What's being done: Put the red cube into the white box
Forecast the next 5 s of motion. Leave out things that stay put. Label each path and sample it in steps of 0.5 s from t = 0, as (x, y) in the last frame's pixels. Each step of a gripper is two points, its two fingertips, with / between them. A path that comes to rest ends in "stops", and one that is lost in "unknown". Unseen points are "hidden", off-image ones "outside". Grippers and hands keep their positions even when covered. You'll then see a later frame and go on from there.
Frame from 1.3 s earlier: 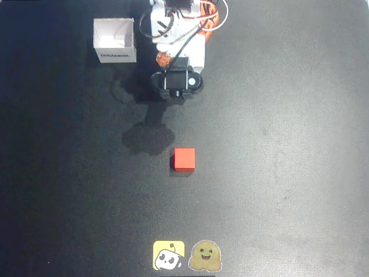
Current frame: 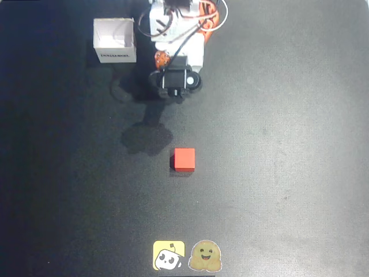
red cube: (184, 160) (184, 160) (184, 160) (184, 160) (182, 159) hidden hidden (66, 18) (98, 19) (110, 30) (116, 41)
gripper: (184, 88)/(173, 88) (188, 95)/(169, 95) (203, 142)/(182, 141) (203, 157)/(181, 156) (199, 164)/(188, 163) (162, 137)/(150, 132) (96, 78)/(90, 68) (67, 30)/(65, 19) (101, 29)/(98, 18) (107, 30)/(102, 14) (96, 34)/(96, 34)

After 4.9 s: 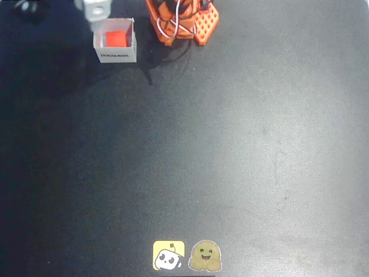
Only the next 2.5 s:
gripper: (104, 30)/(103, 29) (120, 119)/(119, 119) (160, 104)/(160, 104) (175, 87)/(175, 87) stops

